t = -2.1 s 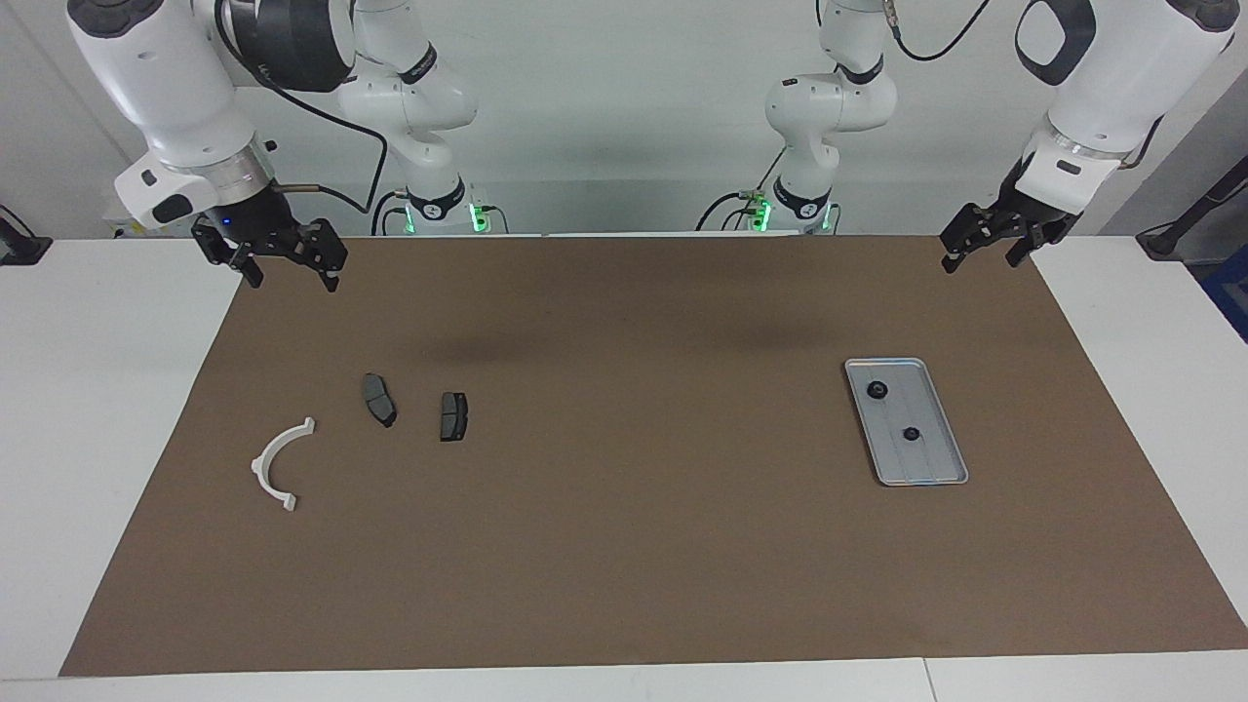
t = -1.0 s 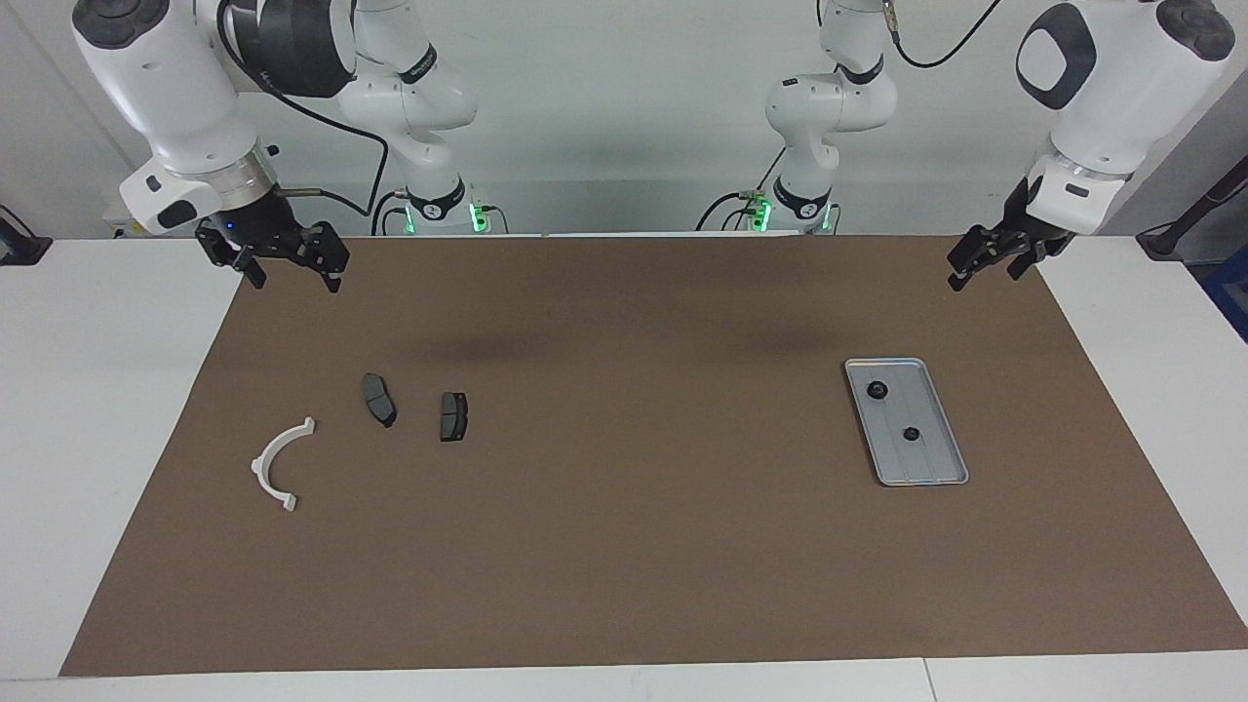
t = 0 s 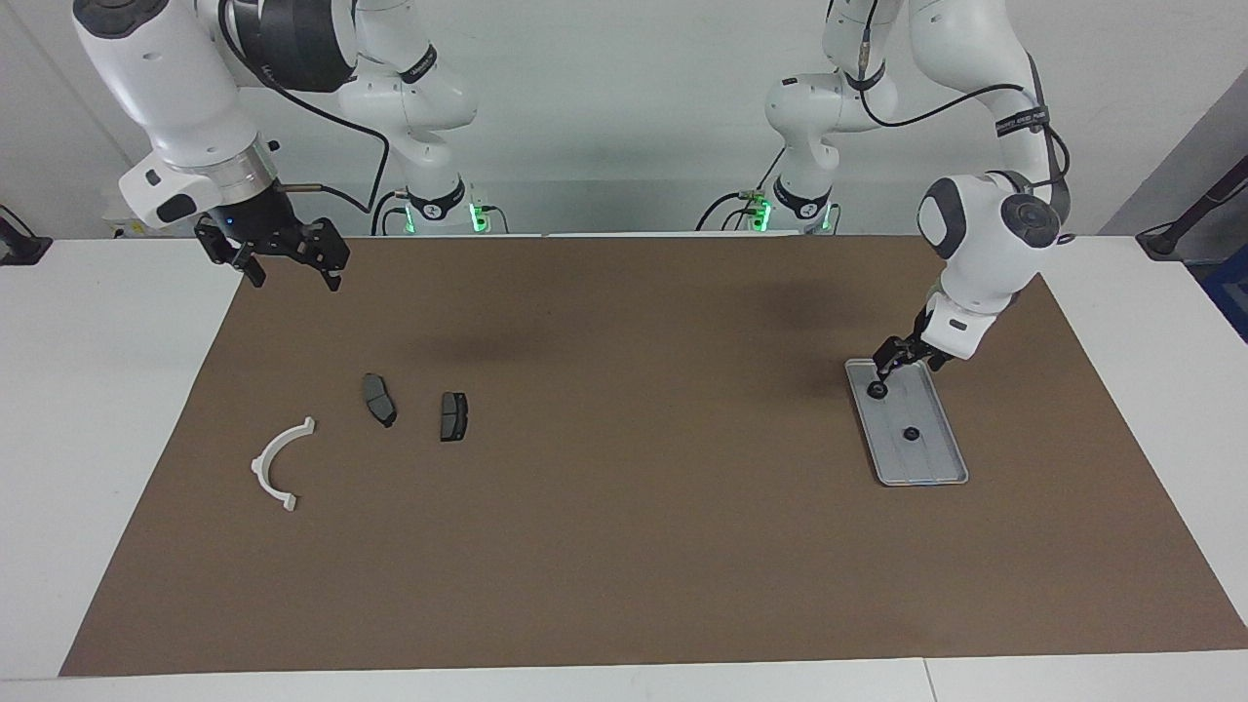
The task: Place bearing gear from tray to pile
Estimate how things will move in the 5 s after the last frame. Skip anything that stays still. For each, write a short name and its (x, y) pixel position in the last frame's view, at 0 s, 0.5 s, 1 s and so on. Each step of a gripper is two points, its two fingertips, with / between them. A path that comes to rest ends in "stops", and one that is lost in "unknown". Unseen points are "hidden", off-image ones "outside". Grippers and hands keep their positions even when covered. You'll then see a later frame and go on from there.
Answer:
larger black bearing gear: (877, 390) (877, 390) (877, 390) (877, 390) (878, 390) (851, 387) (745, 380) (671, 397) (652, 424) stops
robot's left gripper: (879, 379)/(925, 369) (863, 385)/(908, 374) (863, 393)/(903, 383) (865, 396)/(898, 388) (873, 396)/(889, 392) (860, 394)/(876, 388) (746, 384)/(761, 374) (668, 408)/(682, 398) (645, 434)/(659, 423) (646, 440)/(663, 427) (662, 446)/(685, 425)

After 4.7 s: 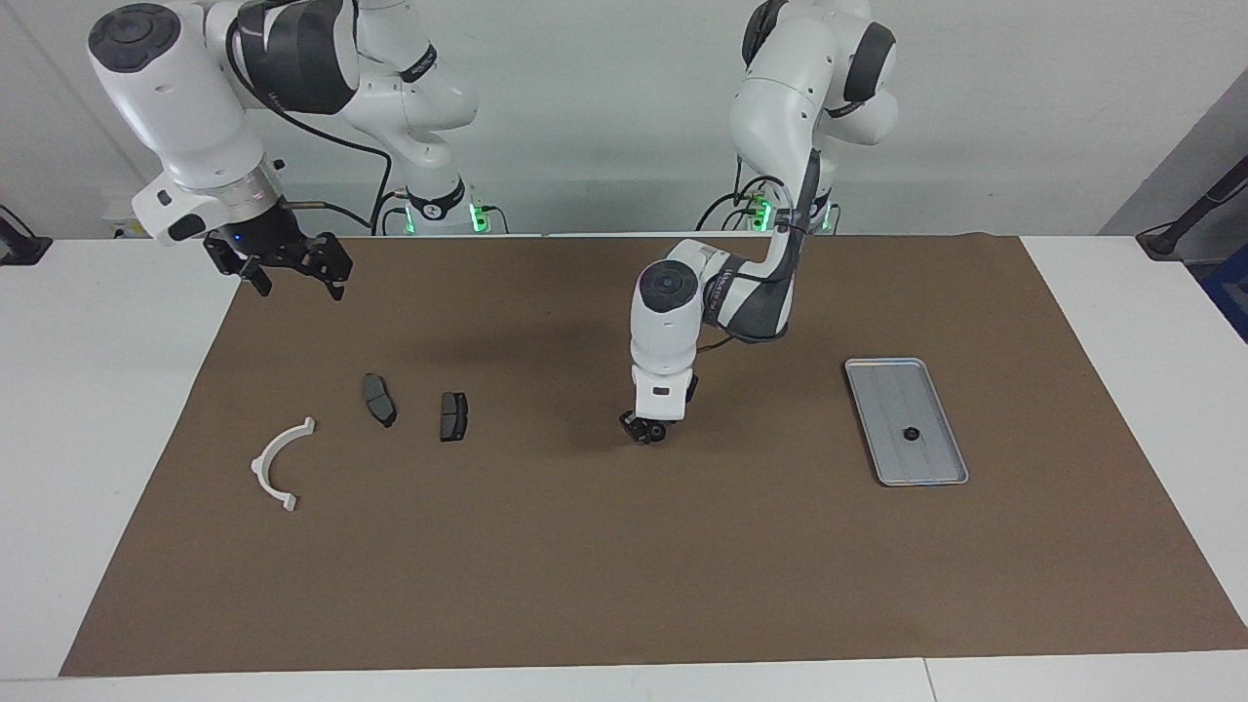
robot's left gripper: (644, 443)/(668, 423) (705, 452)/(729, 431) (821, 451)/(848, 432) (910, 444)/(938, 432) (906, 442)/(930, 433) (902, 435)/(925, 427) (906, 437)/(921, 432) (905, 440)/(925, 433) (911, 440)/(922, 436) (910, 441)/(921, 436) (907, 429)/(917, 424)
robot's right gripper: (269, 292)/(336, 295) (295, 325)/(364, 324) (434, 385)/(499, 382) (549, 380)/(607, 375) (594, 380)/(649, 376) (614, 417)/(667, 413) (627, 430)/(681, 426) (642, 427)/(694, 425) (639, 437)/(687, 436) (645, 437)/(684, 435) (656, 436)/(676, 435)

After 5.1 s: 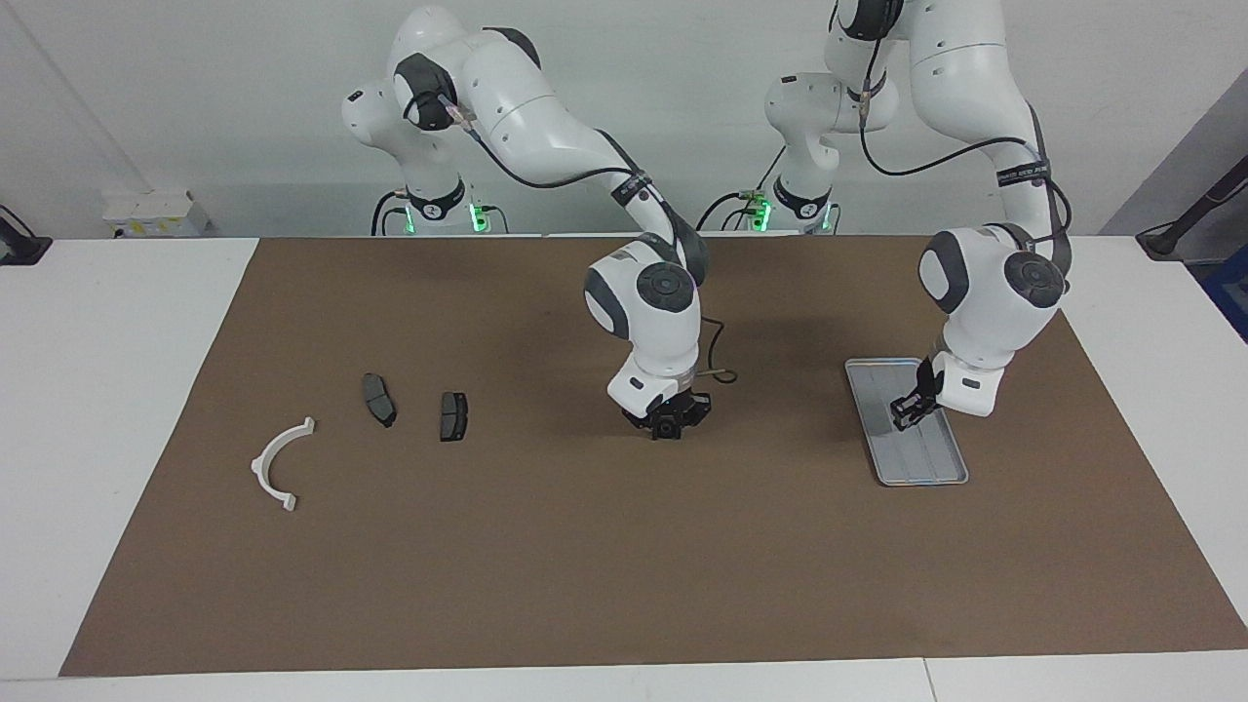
larger black bearing gear: (665, 429) (649, 433) (561, 438) (437, 446) (360, 447) (341, 447) (334, 452) (341, 458) (349, 458) stops
smaller black bearing gear: (901, 423) (852, 423) (750, 408) (663, 418) (633, 435) stops
robot's left gripper: (902, 428)/(912, 423) (852, 428)/(861, 422) (765, 416)/(774, 408) (633, 420)/(643, 412) (635, 443)/(645, 435) (636, 453)/(666, 427) (748, 424)/(784, 385) (899, 354)/(940, 320) (956, 287)/(1001, 261) (988, 261)/(1035, 239) (991, 258)/(1040, 239)
robot's right gripper: (656, 436)/(676, 435) (638, 438)/(658, 438) (560, 447)/(583, 446) (421, 460)/(445, 455) (362, 454)/(384, 447) (340, 453)/(362, 445) (335, 458)/(357, 451) (341, 467)/(363, 459) (339, 468)/(372, 456) (358, 414)/(420, 396) (513, 358)/(576, 351)

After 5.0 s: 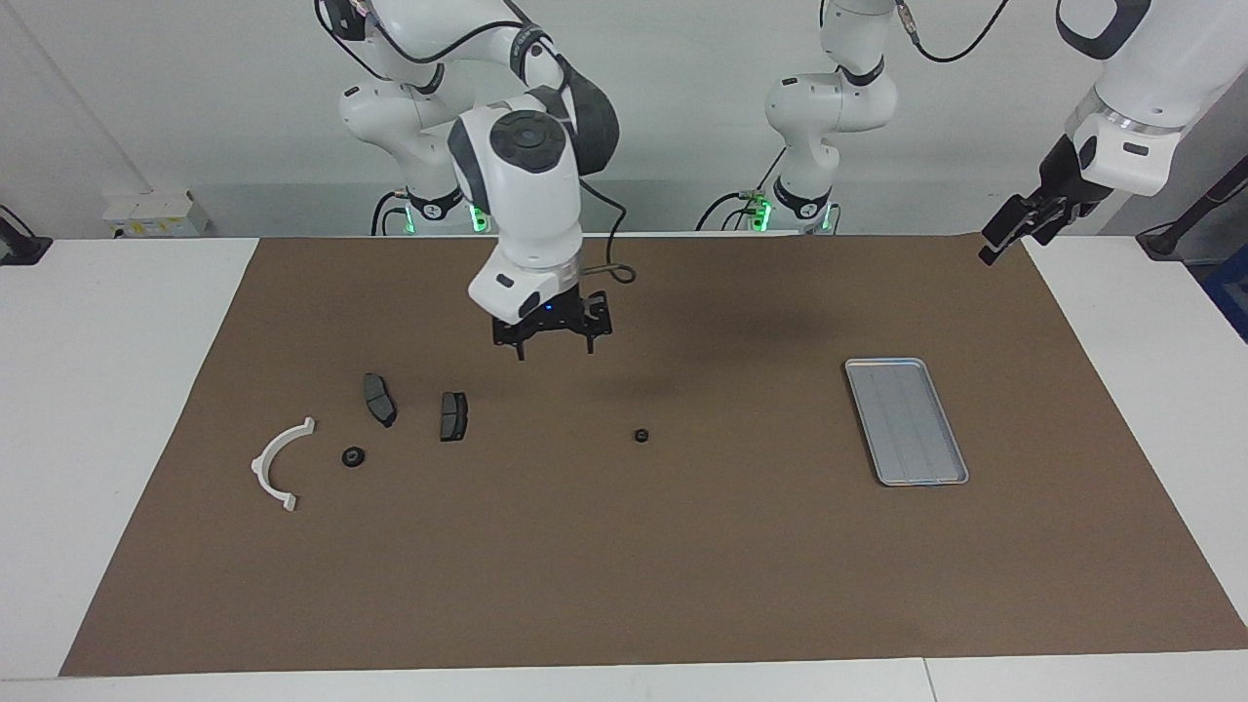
smaller black bearing gear: (642, 435) (642, 435) (642, 435) (642, 435) (642, 435) (642, 435) (642, 435) (640, 435) (622, 437) (546, 441) (460, 442)
robot's left gripper: (991, 258)/(1040, 239) (986, 257)/(1036, 240) (983, 256)/(1033, 239) (955, 258)/(1009, 244) stops
robot's right gripper: (517, 357)/(580, 350) (607, 384)/(663, 382) (609, 415)/(663, 413) (614, 422)/(668, 419) (615, 428)/(666, 425) (618, 433)/(661, 430) (626, 435)/(653, 433) (631, 436)/(644, 435) (612, 437)/(625, 437) (543, 440)/(557, 439) (444, 442)/(459, 439)

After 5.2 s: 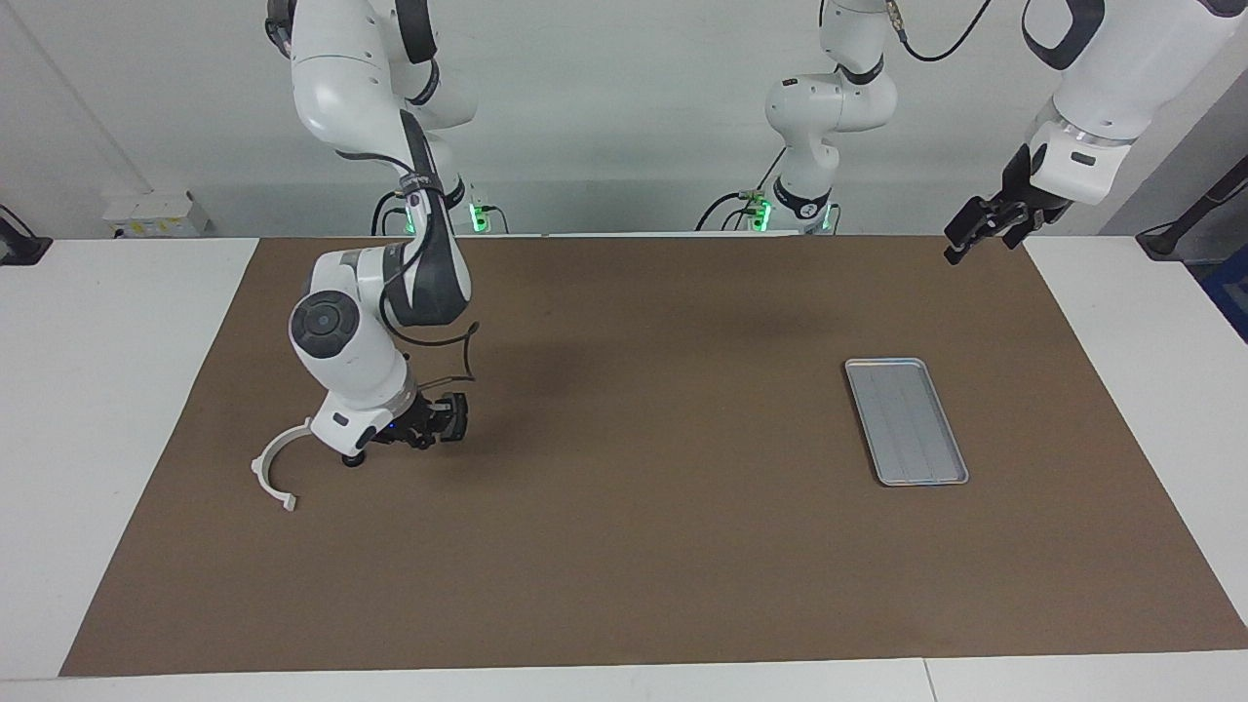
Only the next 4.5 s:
robot's right gripper: (416, 443)/(430, 440) (397, 452)/(411, 449) (396, 454)/(410, 450) (395, 455)/(409, 451) (380, 456)/(421, 445) (345, 422)/(405, 411) (247, 306)/(323, 300) (239, 274)/(309, 274) stops

